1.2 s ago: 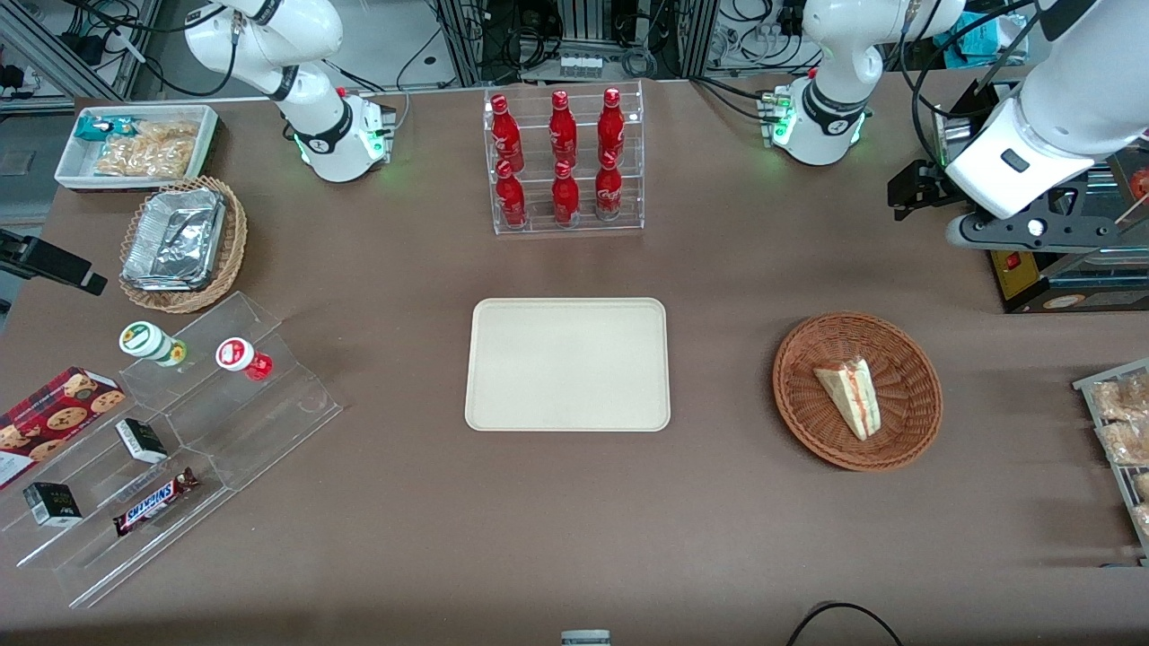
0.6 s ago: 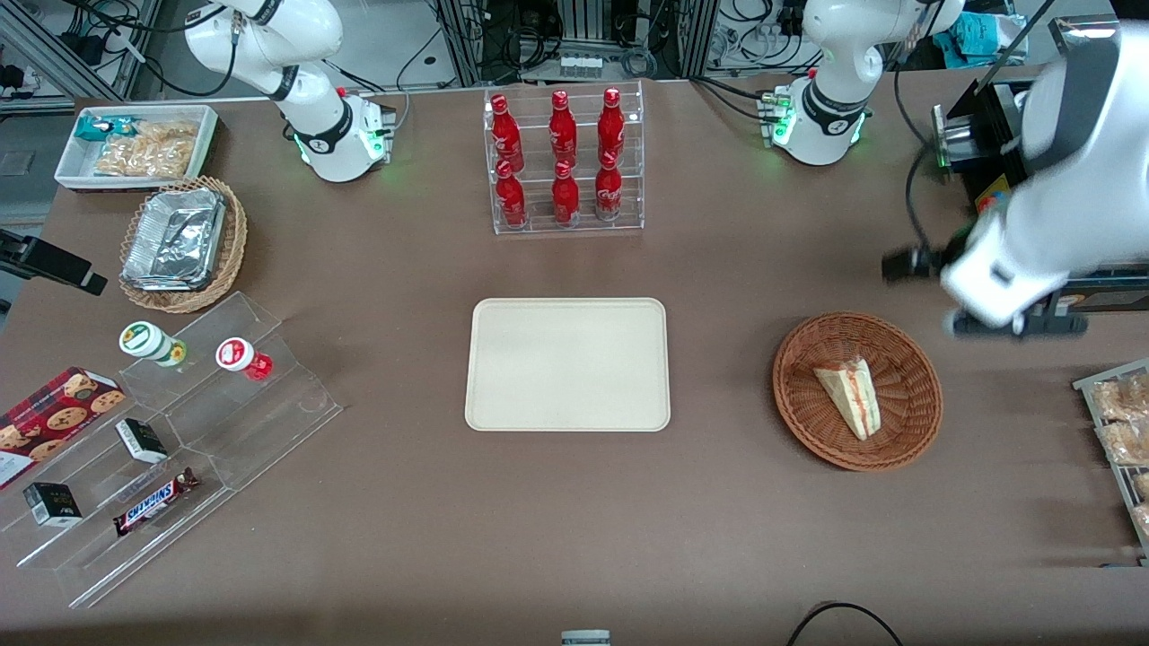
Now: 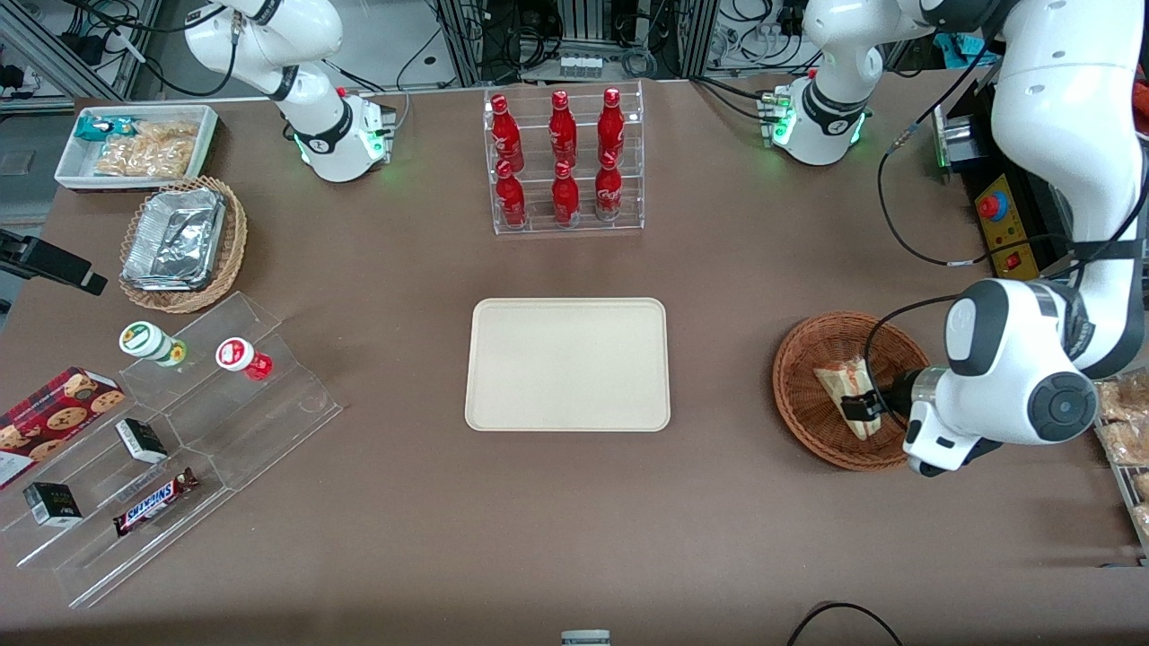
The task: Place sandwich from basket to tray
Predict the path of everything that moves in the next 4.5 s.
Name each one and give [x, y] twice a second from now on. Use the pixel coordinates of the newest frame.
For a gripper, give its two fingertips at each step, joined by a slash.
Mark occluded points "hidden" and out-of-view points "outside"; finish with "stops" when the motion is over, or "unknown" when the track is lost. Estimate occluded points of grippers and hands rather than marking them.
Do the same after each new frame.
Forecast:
triangular sandwich: [851, 395] [849, 395] hidden hidden hidden hidden hidden [580, 382] stops
robot gripper: [883, 420]/[908, 409] [847, 406]/[867, 395] [800, 404]/[820, 397] [752, 403]/[773, 400] [691, 399]/[713, 399] [576, 382]/[603, 382] [638, 379]/[675, 376] [700, 377]/[747, 371] [827, 307]/[874, 304] [955, 236]/[1001, 236]

